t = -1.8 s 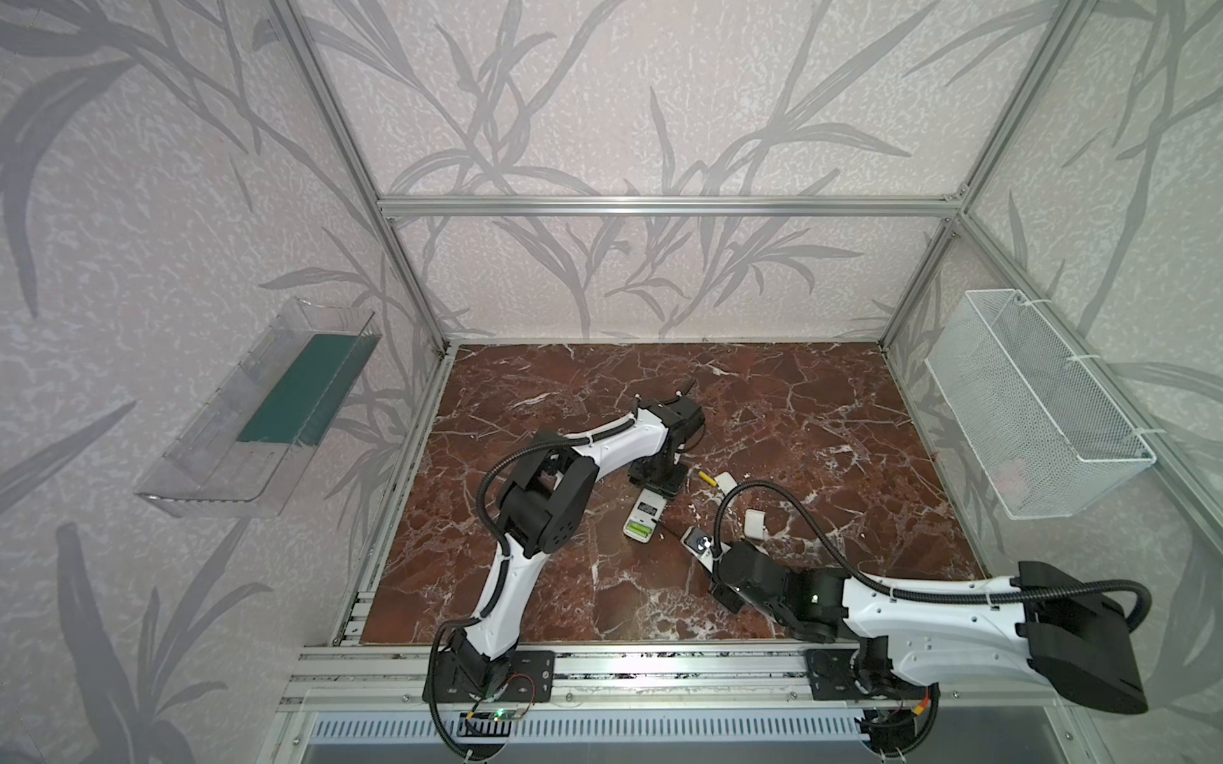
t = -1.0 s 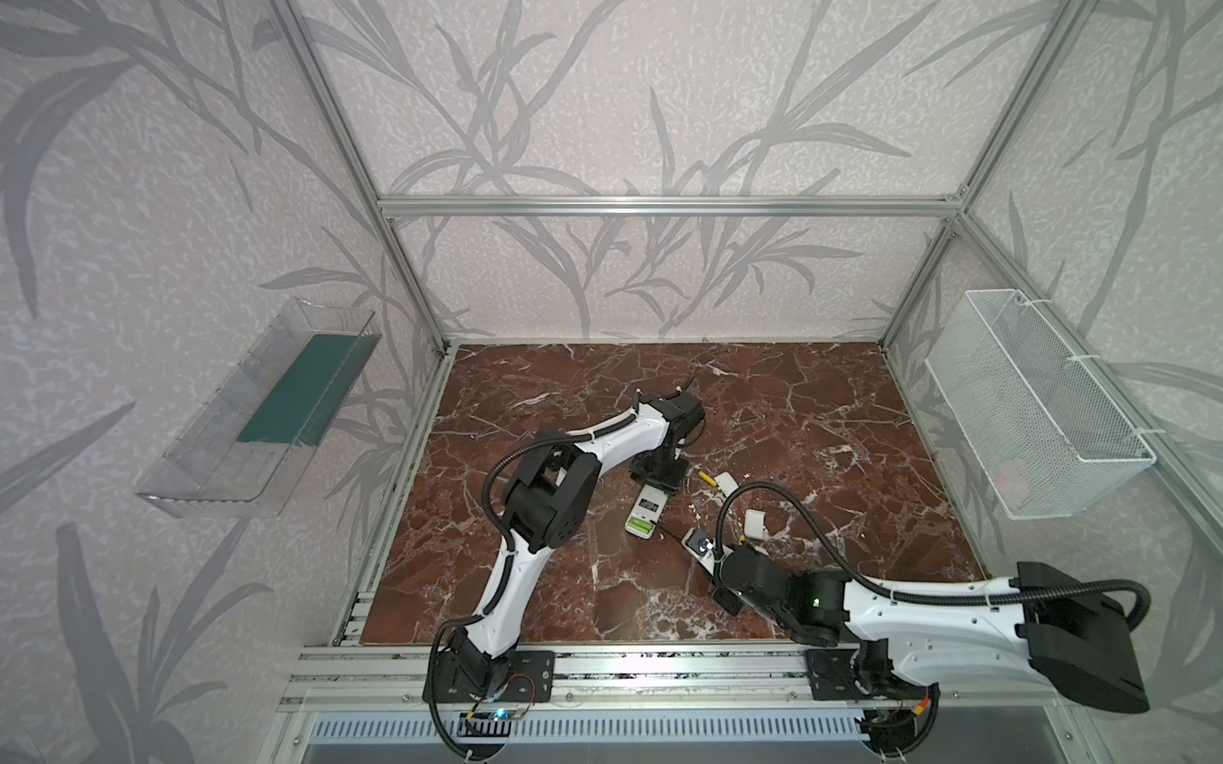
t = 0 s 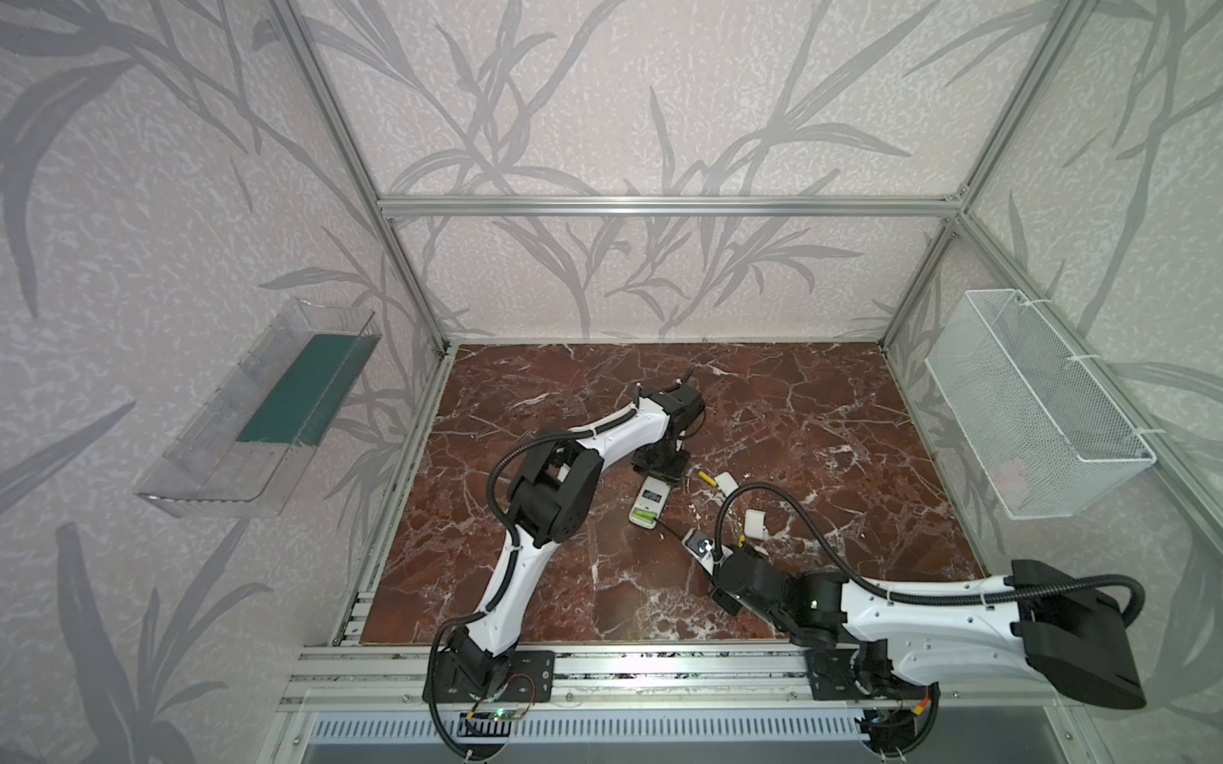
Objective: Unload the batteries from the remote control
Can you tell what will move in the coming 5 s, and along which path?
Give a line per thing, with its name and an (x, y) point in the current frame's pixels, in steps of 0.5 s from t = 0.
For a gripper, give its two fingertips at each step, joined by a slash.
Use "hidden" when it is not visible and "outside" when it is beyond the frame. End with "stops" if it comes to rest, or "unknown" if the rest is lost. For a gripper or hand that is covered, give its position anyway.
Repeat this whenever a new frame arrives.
green battery: (646, 514) (646, 514) (646, 514) (646, 514) (666, 503) (685, 492) (701, 483) stops
robot's left gripper: (649, 476)/(670, 484) (649, 476)/(670, 484) (649, 476)/(670, 484) (649, 475)/(671, 483) (648, 475)/(670, 483) (636, 468)/(664, 475) (619, 457)/(660, 467) (603, 462)/(646, 472) (589, 480)/(631, 489) (589, 493)/(626, 499) (593, 506)/(630, 512)

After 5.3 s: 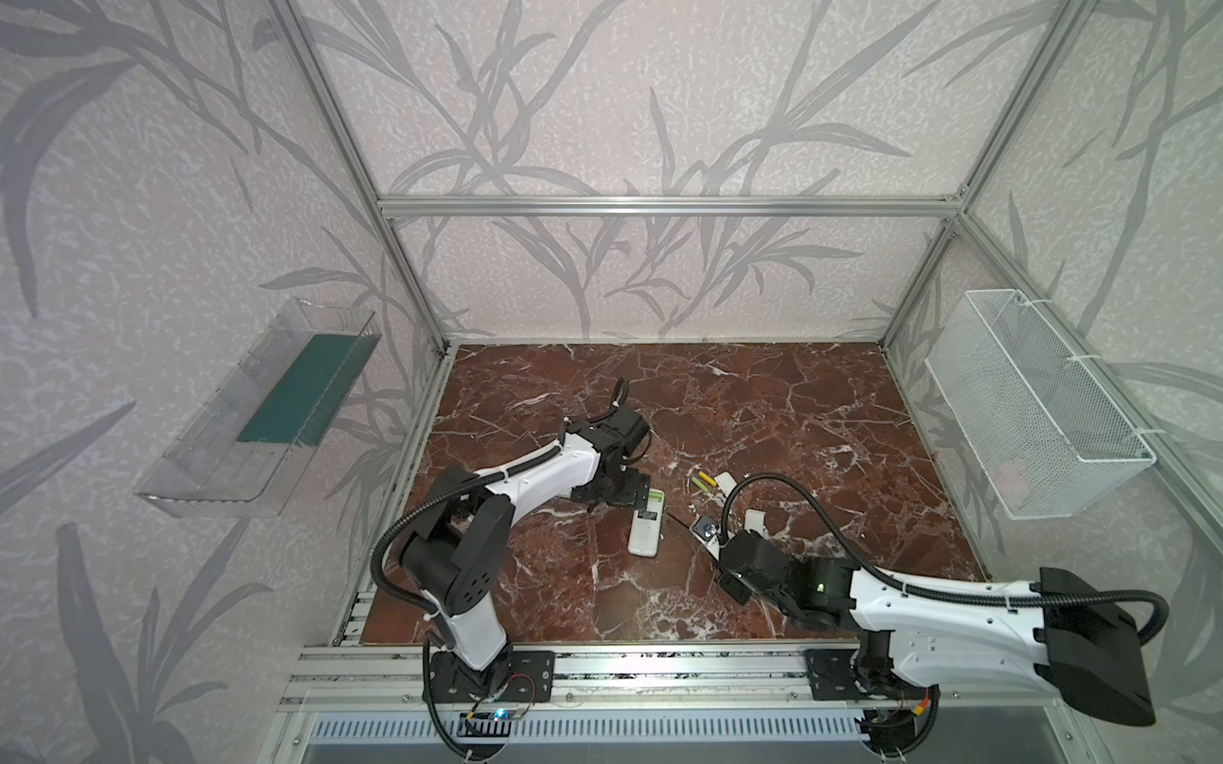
robot's left gripper: (593, 497)/(639, 502) (612, 526)/(658, 535) (617, 533)/(657, 541) (625, 529)/(652, 537) (632, 525)/(656, 533) stops
robot's right gripper: (712, 552)/(719, 543) (714, 535)/(722, 526) (703, 535)/(710, 526) (698, 533)/(706, 524) (697, 534)/(705, 526) (697, 534)/(706, 526) (692, 537)/(700, 530) (697, 546)/(706, 538) (705, 534)/(715, 529) (698, 537)/(707, 532) (692, 531)/(701, 525)

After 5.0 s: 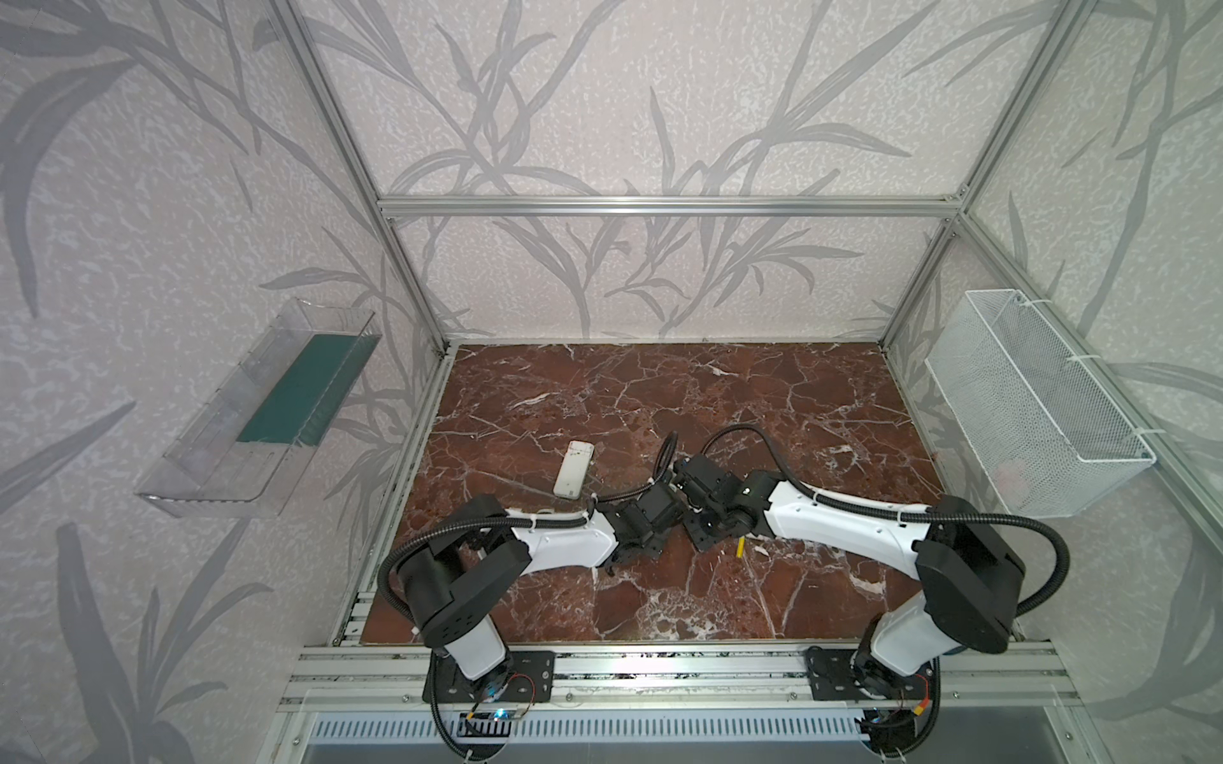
robot's left gripper: (636, 519)/(658, 530) (637, 518)/(659, 530) (644, 515)/(665, 528) (646, 517)/(667, 530) (646, 518)/(667, 532) (645, 519)/(667, 532) (640, 525)/(661, 538) (634, 526)/(657, 537) (631, 524)/(654, 533) (621, 521)/(649, 529) (607, 518)/(646, 528)
robot's right gripper: (692, 531)/(701, 525) (688, 533)/(697, 528) (698, 537)/(707, 533) (706, 540)/(715, 535) (717, 536)/(726, 532) (723, 536)/(733, 532) (724, 534)/(733, 530) (724, 534)/(733, 530) (723, 550)/(732, 546) stops

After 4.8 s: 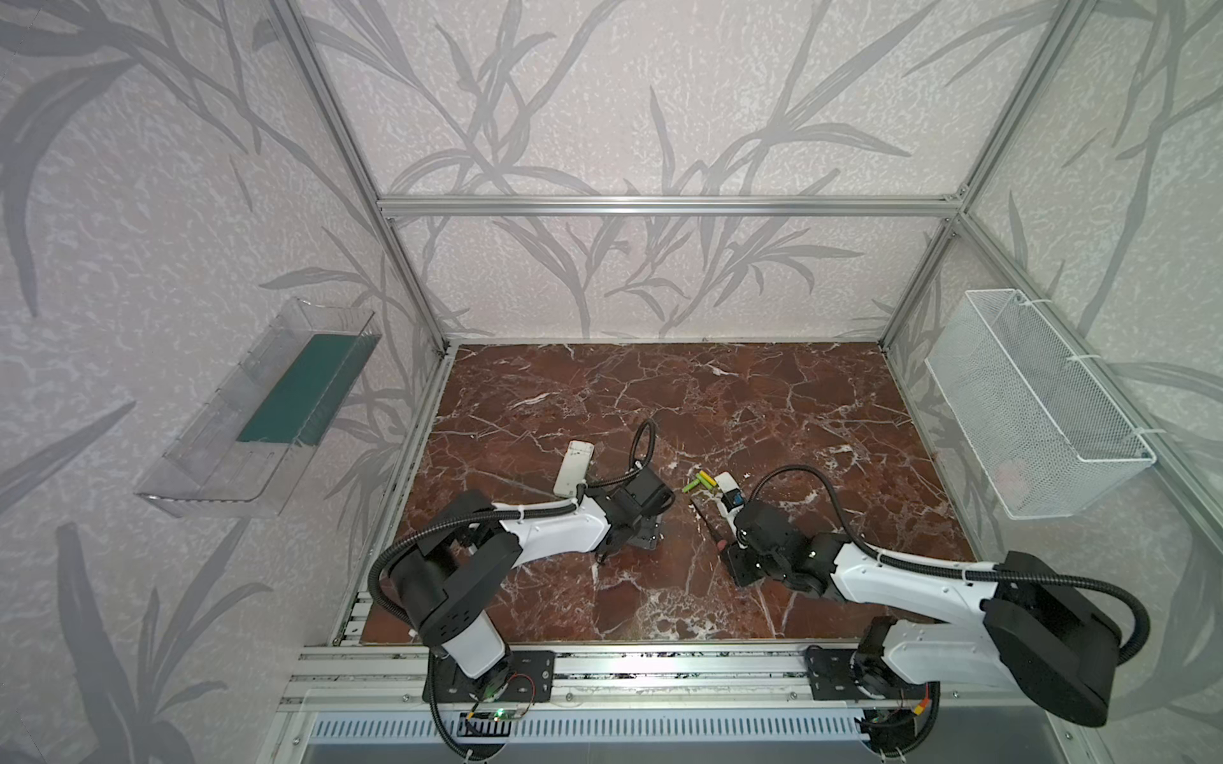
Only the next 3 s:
robot's left gripper: (610, 519)/(646, 528) (604, 519)/(645, 529) (592, 524)/(638, 538) (582, 501)/(631, 512) (475, 460)/(529, 447) (461, 468)/(513, 458) (477, 459)/(526, 452)
robot's right gripper: (722, 557)/(730, 552) (719, 558)/(730, 553) (710, 559)/(726, 550) (692, 538)/(731, 513) (768, 469)/(816, 458) (785, 468)/(829, 460) (779, 449)/(822, 439)

